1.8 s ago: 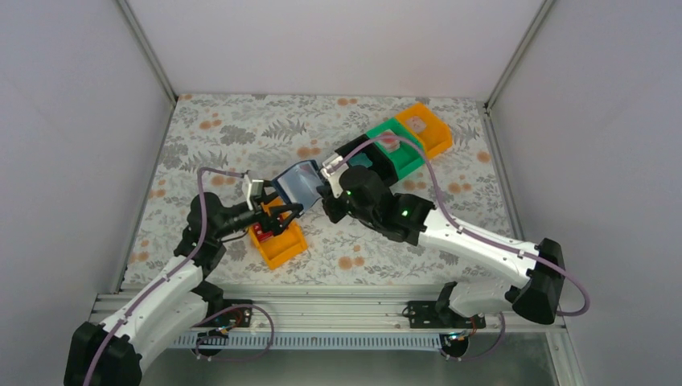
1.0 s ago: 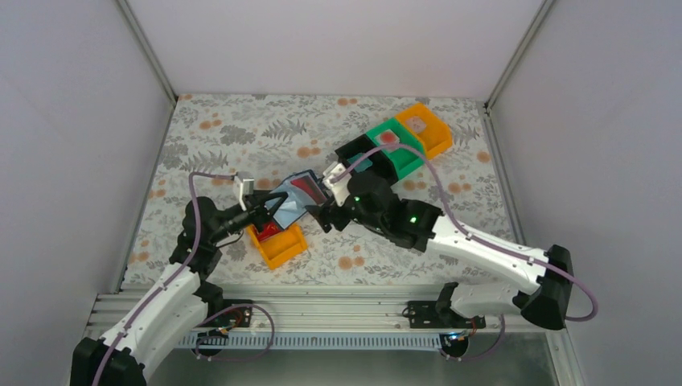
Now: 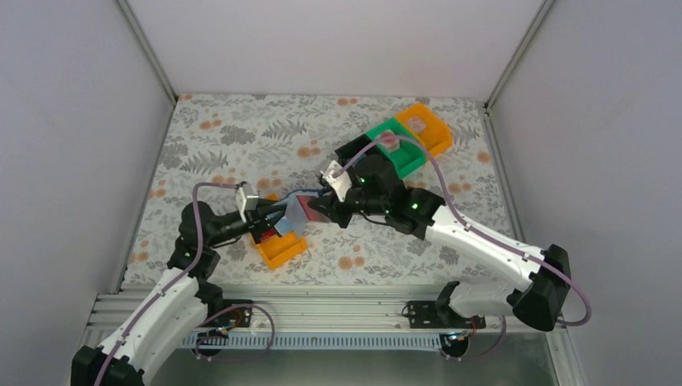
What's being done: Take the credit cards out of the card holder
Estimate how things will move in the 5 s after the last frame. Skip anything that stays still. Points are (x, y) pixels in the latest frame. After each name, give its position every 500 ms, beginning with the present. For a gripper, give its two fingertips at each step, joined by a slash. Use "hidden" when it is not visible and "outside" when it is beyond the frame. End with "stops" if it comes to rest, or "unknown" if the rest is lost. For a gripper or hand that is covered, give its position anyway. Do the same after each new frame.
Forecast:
blue card holder: (300, 210) (297, 199) (307, 167) (301, 179) (296, 200) (295, 203) (315, 180) (312, 171) (293, 182) (288, 189) (286, 194)
red credit card: (313, 208) (313, 199) (324, 169) (319, 181) (312, 200) (312, 203) hidden (312, 180) (309, 184) (302, 191) (299, 196)
robot's left gripper: (290, 205)/(290, 205) (279, 188)/(290, 202) (276, 187)/(292, 208) (269, 184)/(289, 198) (281, 191)/(293, 217) (289, 207)/(289, 209) (253, 177)/(272, 185) (284, 185)/(291, 198) (289, 191)/(294, 200) (290, 194)/(293, 201) (289, 196)/(289, 196)
robot's right gripper: (310, 200)/(313, 195) (312, 191)/(314, 189) (329, 160)/(332, 157) (312, 179)/(314, 177) (309, 195)/(310, 192) (310, 195)/(312, 192) (334, 169)/(337, 168) (324, 163)/(326, 162) (301, 184)/(303, 182) (298, 190)/(299, 187) (296, 190)/(296, 187)

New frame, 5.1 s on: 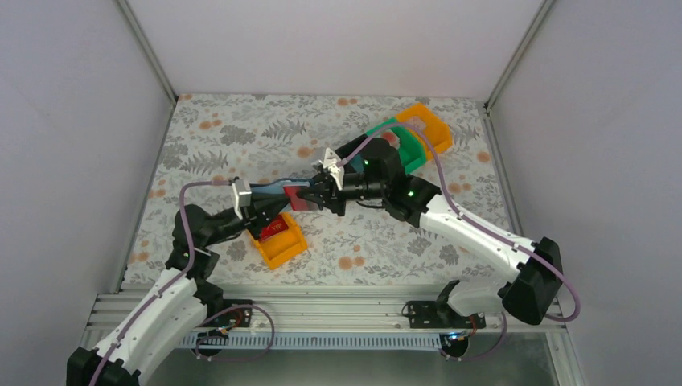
blue card holder: (286, 195) (293, 203) (301, 205) (304, 206) (322, 187) (346, 160) (343, 164) (344, 167) (347, 167) (350, 169) (350, 174)
red credit card: (299, 197) (304, 206) (304, 208) (302, 211) (292, 198) (276, 178) (271, 188) (274, 187) (273, 208) (273, 222) hidden
robot's left gripper: (289, 198)/(290, 198) (290, 203)/(290, 203) (291, 204)/(291, 204) (293, 207)/(295, 215) (294, 210)/(294, 210) (265, 174)/(265, 174) (266, 197)/(266, 197) (268, 190)/(268, 190) (267, 207)/(267, 207) (269, 216)/(269, 216) (268, 221)/(268, 221)
robot's right gripper: (296, 192)/(297, 189) (304, 207)/(305, 198) (315, 204)/(315, 201) (315, 209)/(315, 207) (315, 205)/(315, 203) (355, 161)/(357, 160) (353, 164)/(354, 163) (353, 168)/(355, 166) (358, 168)/(359, 166) (363, 170)/(365, 168) (362, 175)/(364, 174)

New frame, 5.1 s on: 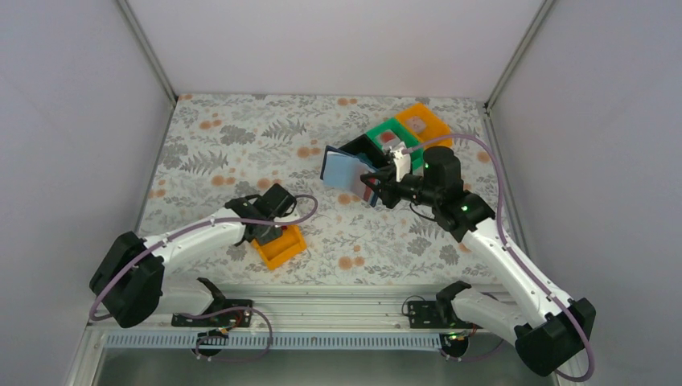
blue card holder: (350, 175) (348, 177) (332, 197) (319, 213) (317, 209) (314, 204) (312, 201) (304, 199) (298, 199) (300, 205) (304, 203)
red credit card: hidden hidden hidden hidden hidden hidden (330, 201) (321, 202) (314, 202) stops
robot's left gripper: (268, 221)/(268, 221) (271, 214)/(280, 231) (291, 157)/(308, 191) (301, 195)/(307, 210) (298, 204)/(298, 206) (296, 204)/(296, 205) (296, 204)/(296, 205) (294, 204)/(295, 205) (291, 190)/(297, 203) (293, 199)/(293, 200) (293, 203)/(293, 203)
robot's right gripper: (362, 175)/(364, 174) (361, 177)/(362, 175) (346, 193)/(346, 192) (333, 212)/(333, 210) (330, 216)/(332, 194) (339, 207)/(343, 187) (325, 205)/(328, 191) (308, 197)/(308, 194) (298, 198)/(299, 196) (303, 205)/(306, 190) (316, 200)/(316, 198)

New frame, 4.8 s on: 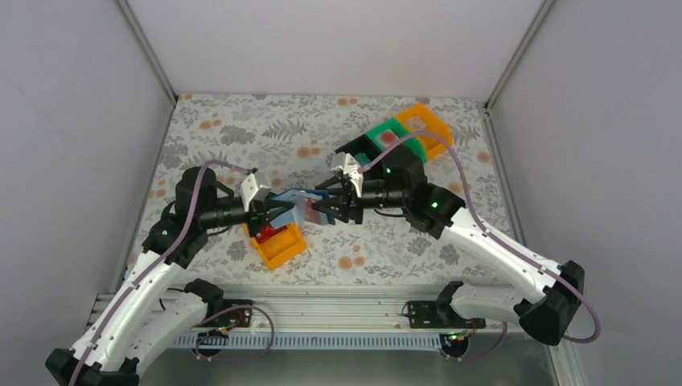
blue card holder: (303, 207) (307, 197) (339, 168) (310, 191) (299, 203) (299, 205) (299, 205) (299, 207) (303, 205) stops
red credit card: (315, 211) (317, 200) hidden (305, 200) (304, 207) stops
robot's left gripper: (293, 201)/(293, 202) (284, 188)/(295, 208) (284, 190)/(292, 202) (293, 199)/(296, 207) (294, 203)/(296, 211) (295, 212)/(295, 212) (293, 212)/(293, 212) (292, 209)/(293, 214) stops
robot's right gripper: (313, 203)/(316, 188) (322, 191)/(324, 189) (344, 168)/(346, 167) (307, 189)/(309, 187) (307, 204)/(307, 201) (306, 204)/(306, 201) (313, 208)/(314, 203) (315, 211)/(316, 208) (316, 210)/(316, 207) (329, 201)/(329, 199) (325, 209)/(325, 206)

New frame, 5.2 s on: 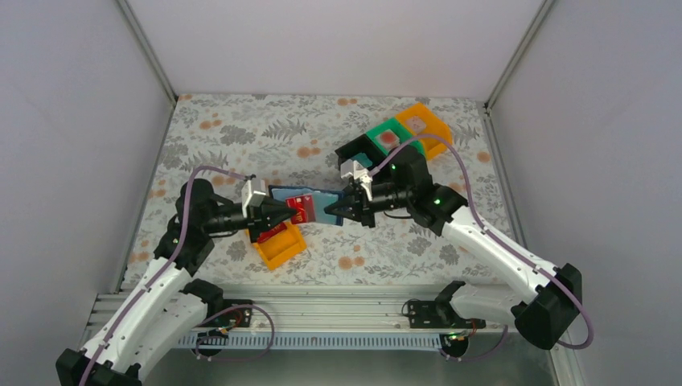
blue card holder: (307, 205) (329, 206) (348, 221) (350, 234) stops
red credit card: (300, 209) (288, 189) (281, 178) (286, 184) (292, 192) (302, 186) (304, 188) (297, 197) (288, 202) (281, 202) (294, 194)
robot's left gripper: (296, 209)/(296, 209) (278, 183)/(278, 183) (278, 178)/(278, 178) (282, 184)/(282, 184) (287, 194)/(287, 194) (282, 182)/(291, 200) (274, 189)/(278, 203) (286, 209)/(284, 206) (288, 207)/(288, 207) (278, 195)/(278, 195) (289, 198)/(289, 198)
robot's right gripper: (325, 208)/(325, 205) (354, 170)/(355, 169) (355, 227)/(362, 226) (345, 176)/(365, 161) (300, 197)/(305, 176) (303, 191)/(303, 190) (309, 190)/(309, 189) (300, 199)/(300, 199) (291, 203)/(291, 203) (314, 176)/(334, 167) (329, 179)/(353, 171)

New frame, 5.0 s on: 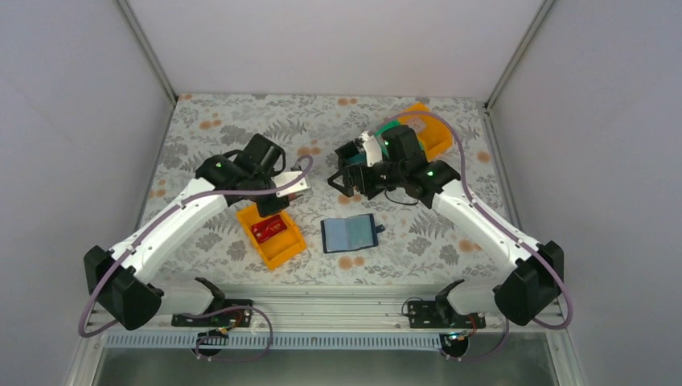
red credit card: (295, 193) (275, 216) (271, 223) stops
robot's left gripper: (288, 198)/(288, 198) (270, 215)/(270, 215) (264, 212)/(264, 212) (266, 214)/(266, 214) (268, 216)/(268, 217) (274, 219)/(277, 225) (271, 211)/(277, 221) (268, 216)/(271, 221) (269, 209)/(269, 209) (273, 212)/(273, 212) (276, 218)/(276, 218)

